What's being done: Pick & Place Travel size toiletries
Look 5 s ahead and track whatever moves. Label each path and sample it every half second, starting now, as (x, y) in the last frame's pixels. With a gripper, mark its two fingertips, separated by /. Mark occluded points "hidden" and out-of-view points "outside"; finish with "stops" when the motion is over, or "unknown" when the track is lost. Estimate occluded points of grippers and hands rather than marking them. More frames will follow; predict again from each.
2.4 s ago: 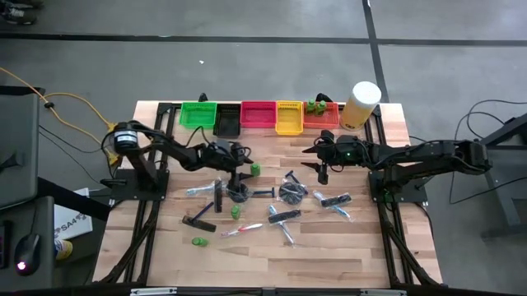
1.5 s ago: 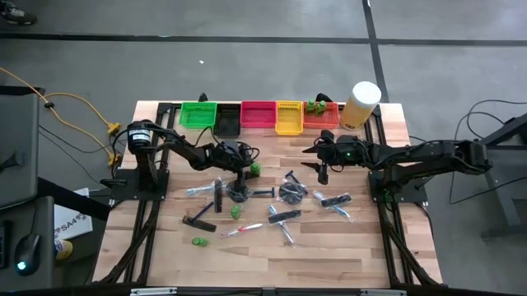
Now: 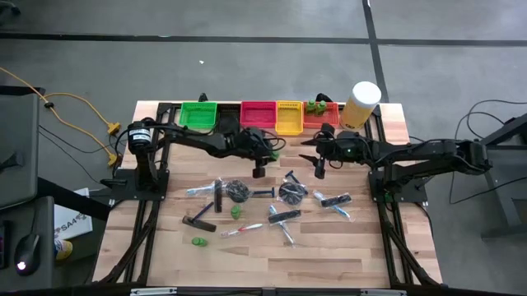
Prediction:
small green bottle: (273, 155) (278, 152) (280, 151) (284, 148) (290, 142) (316, 115) (323, 109) (322, 111) (317, 112) stops
robot's left gripper: (276, 155)/(276, 159) (282, 149)/(282, 154) (281, 152)/(281, 156) (281, 151)/(281, 156) (277, 144)/(278, 155) (271, 146)/(272, 155) stops
robot's right gripper: (298, 154)/(300, 144) (288, 154)/(290, 143) (276, 156)/(277, 146) (276, 153)/(277, 148) (282, 145)/(283, 140) (315, 114)/(319, 111) (330, 105)/(334, 104) (324, 108)/(328, 106) (311, 114)/(314, 110) (309, 115)/(311, 111) (306, 113)/(308, 109)

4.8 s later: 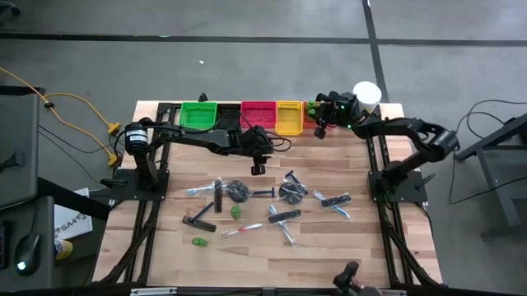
robot's left gripper: (271, 149)/(271, 157) (271, 149)/(271, 157) (271, 149)/(271, 157) (266, 148)/(267, 155) (238, 164)/(239, 171) (202, 197)/(202, 205) (186, 219)/(184, 232) (188, 228)/(188, 242) (194, 235)/(195, 248) (199, 235)/(200, 249) (202, 235)/(203, 246)
robot's right gripper: (308, 114)/(309, 110) (307, 111)/(310, 106) (309, 107)/(312, 102) (307, 106)/(311, 100) (306, 126)/(311, 117) (304, 134)/(309, 123) (304, 135)/(308, 124) stops

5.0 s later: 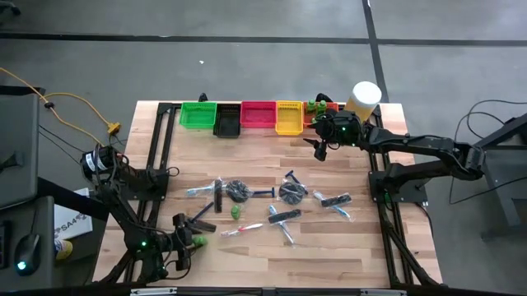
small green bottle: (199, 241) (202, 237) (215, 217) (233, 175) (247, 155) (255, 154) (258, 154) (260, 154) (272, 133) (293, 108) (309, 104)
robot's left gripper: (202, 235)/(203, 246) (205, 237)/(206, 241) (221, 215)/(222, 220) (236, 165)/(237, 170) (253, 148)/(254, 153) (258, 149)/(259, 154) (259, 150)/(260, 155) (260, 151)/(261, 156) (253, 140)/(255, 153) (235, 143)/(238, 153) (233, 144)/(236, 153)
robot's right gripper: (303, 138)/(307, 127) (303, 138)/(307, 127) (302, 139)/(306, 128) (295, 150)/(294, 137) (274, 154)/(275, 142) (258, 158)/(258, 146) (254, 160)/(254, 147) (254, 158)/(253, 152) (258, 142)/(259, 137) (291, 104)/(294, 101) (306, 101)/(310, 100)

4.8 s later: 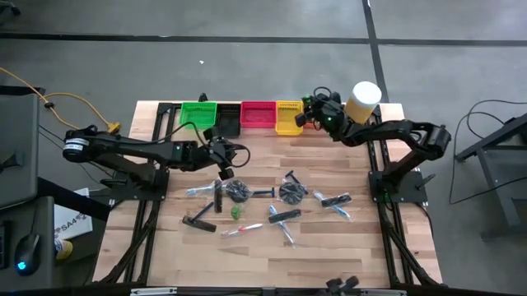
small green bottle: (307, 103) (311, 107) (311, 109) (310, 112) stops
robot's left gripper: (234, 144)/(237, 152) (232, 144)/(236, 153) (232, 144)/(236, 153) (230, 147)/(234, 155) (223, 153)/(228, 162) (211, 168)/(217, 176) (209, 185)/(214, 193) (209, 193)/(215, 201) (214, 197)/(219, 204) (219, 206)/(222, 216) (213, 212)/(218, 225)
robot's right gripper: (303, 98)/(307, 96) (308, 101)/(312, 100) (305, 104)/(313, 101) (304, 105)/(312, 101) (303, 117)/(311, 112) (294, 135)/(300, 129) (290, 158)/(296, 150) (289, 166)/(295, 159) stops

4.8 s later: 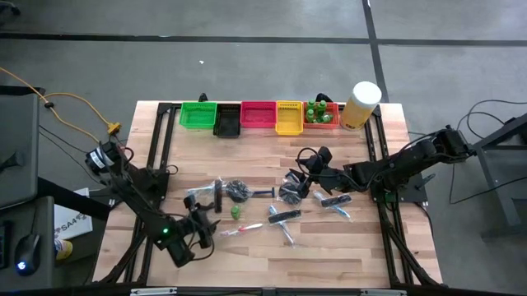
small green bottle: (236, 212) (236, 212) (236, 212) (236, 212) (236, 212) (236, 212) (238, 213) (242, 213) (246, 213) (251, 214) (253, 215)
robot's left gripper: (216, 209)/(221, 221) (214, 214)/(219, 227) (217, 214)/(222, 227) (220, 214)/(225, 227) (228, 212)/(234, 224) (231, 214)/(238, 225) (240, 209)/(247, 219) (243, 210)/(247, 215) (245, 212)/(247, 215) (255, 209)/(256, 213) (257, 210)/(258, 213)
robot's right gripper: (290, 169)/(295, 161) (290, 169)/(295, 161) (290, 169)/(295, 161) (290, 169)/(295, 161) (290, 169)/(295, 161) (290, 169)/(295, 161) (290, 168)/(295, 160) (289, 171)/(294, 163) (273, 192)/(274, 181) (258, 212)/(256, 201) (258, 215)/(256, 204)

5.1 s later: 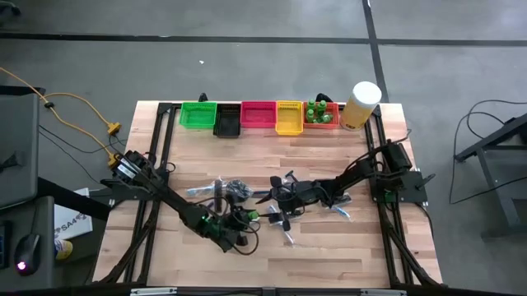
small green bottle: (253, 215) (254, 216) (256, 217) (259, 208) (267, 186) (277, 155) (286, 130) (298, 107) (312, 98) (318, 90) (322, 99)
robot's left gripper: (257, 210)/(258, 213) (260, 213)/(261, 216) (262, 214)/(263, 218) (259, 210)/(261, 220) (232, 191)/(238, 202) (208, 177)/(216, 186) (203, 169)/(211, 178) (206, 164)/(214, 172) (212, 170)/(221, 178) (236, 186)/(242, 196) (248, 172)/(252, 182)
robot's right gripper: (259, 216)/(256, 206) (257, 221)/(253, 204) (255, 221)/(253, 214) (254, 217)/(253, 212) (264, 185)/(265, 181) (272, 155)/(274, 152) (281, 129)/(283, 126) (295, 106)/(298, 103) (307, 98)/(310, 96) (313, 89)/(316, 87) (319, 100)/(323, 98)

